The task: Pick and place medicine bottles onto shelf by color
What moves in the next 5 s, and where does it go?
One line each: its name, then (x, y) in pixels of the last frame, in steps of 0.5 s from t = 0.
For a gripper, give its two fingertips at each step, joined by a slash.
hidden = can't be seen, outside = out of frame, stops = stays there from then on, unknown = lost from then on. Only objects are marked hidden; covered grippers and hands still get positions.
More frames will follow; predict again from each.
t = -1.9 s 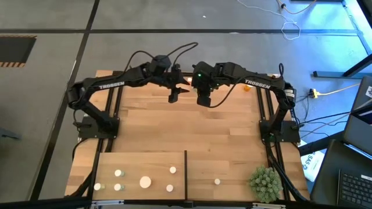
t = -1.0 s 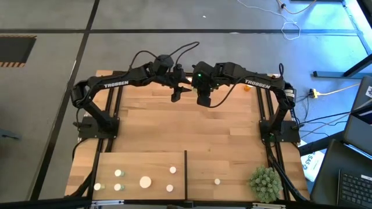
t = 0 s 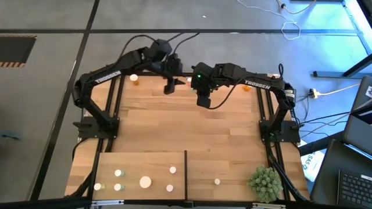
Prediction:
robot's left gripper: (187, 78)/(186, 84) (190, 84)/(189, 90) (193, 85)/(192, 91) (192, 85)/(191, 91) (182, 79)/(182, 85) (185, 81)/(184, 87) (189, 84)/(188, 89) (191, 87)/(191, 92) stops

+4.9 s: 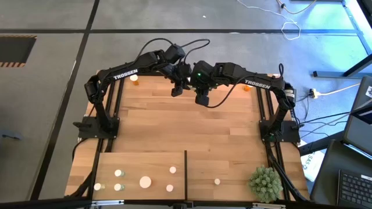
clear medicine bottle with white cap: (194, 88) (194, 88) (189, 86) (184, 83) (177, 80) (161, 75) (139, 77) (121, 85) (117, 88) (127, 93) (133, 94)
robot's left gripper: (191, 86)/(191, 89) (191, 86)/(191, 89) (189, 86)/(189, 89) (185, 85)/(185, 88) (175, 78)/(175, 81) (155, 71)/(156, 75) (136, 75)/(137, 79) (118, 85)/(117, 89) (116, 88)/(115, 92) (125, 94)/(123, 98) (132, 94)/(130, 97)
robot's right gripper: (195, 92)/(196, 88) (195, 93)/(196, 88) (195, 93)/(196, 87) (197, 90)/(198, 83) (198, 84)/(199, 77) (196, 83)/(198, 76) (191, 80)/(193, 73) (178, 80)/(178, 73) (165, 72)/(165, 64) (155, 81)/(154, 73) (150, 88)/(148, 80)

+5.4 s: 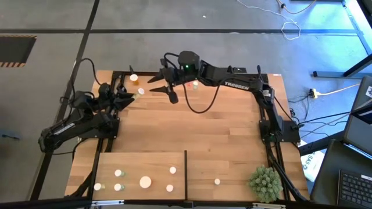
clear medicine bottle with white cap: (138, 94) (139, 94) (141, 94) (142, 95) (142, 94) (142, 94) (142, 94) (142, 93) (142, 93) (142, 92) (144, 89)
robot's right gripper: (149, 90)/(148, 82) (147, 94)/(145, 87) (147, 96)/(145, 88) (148, 96)/(145, 89) (146, 97)/(144, 90) (145, 96)/(143, 90) (145, 95)/(143, 90) (145, 94)/(143, 89) (146, 93)/(144, 88) stops

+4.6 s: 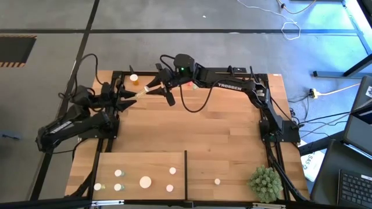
clear medicine bottle with white cap: (142, 92) (145, 88) (154, 87) (162, 91) (164, 95) stops
robot's left gripper: (138, 95)/(137, 101) (137, 95)/(137, 101) (125, 91)/(127, 96) (133, 92)/(134, 98) (145, 92)/(145, 98) (158, 92)/(158, 98) (163, 94)/(162, 100) (165, 94)/(165, 100) stops
robot's right gripper: (146, 91)/(145, 86) (146, 90)/(145, 85) (154, 91)/(153, 86) (164, 95)/(164, 90) (165, 97)/(165, 93) stops

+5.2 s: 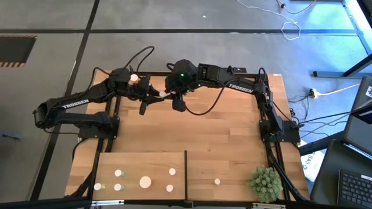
clear medicine bottle with white cap: (163, 96) (162, 96) (162, 96) (148, 96) (122, 116) (107, 132) (100, 142) (97, 146) (98, 147) (99, 148) (108, 148)
robot's left gripper: (165, 96)/(164, 99) (165, 96)/(164, 99) (165, 96)/(164, 99) (151, 97)/(151, 99) (126, 117)/(125, 120) (110, 133)/(107, 136) (103, 142)/(99, 143) (100, 147)/(96, 148) (100, 147)/(96, 148) (105, 147)/(101, 148) (110, 148)/(106, 150)
robot's right gripper: (164, 99)/(164, 94) (164, 99)/(164, 95) (163, 98)/(163, 92) (166, 97)/(166, 91) (166, 97)/(166, 90) (167, 106)/(165, 100) stops

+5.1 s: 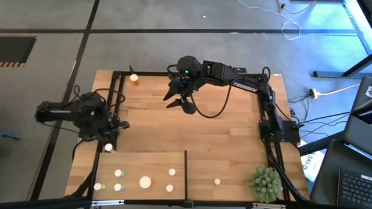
clear medicine bottle with white cap: (110, 149) (108, 153) (105, 155) (104, 156) (102, 157) (101, 160) (102, 165) (102, 170) (103, 172) stops
robot's left gripper: (113, 150)/(109, 152) (108, 155)/(104, 156) (108, 157)/(104, 158) (105, 158)/(100, 159) (105, 159)/(100, 159) (103, 161)/(98, 162) (105, 167)/(100, 168) (106, 172)/(101, 173) (106, 175)/(102, 175) stops

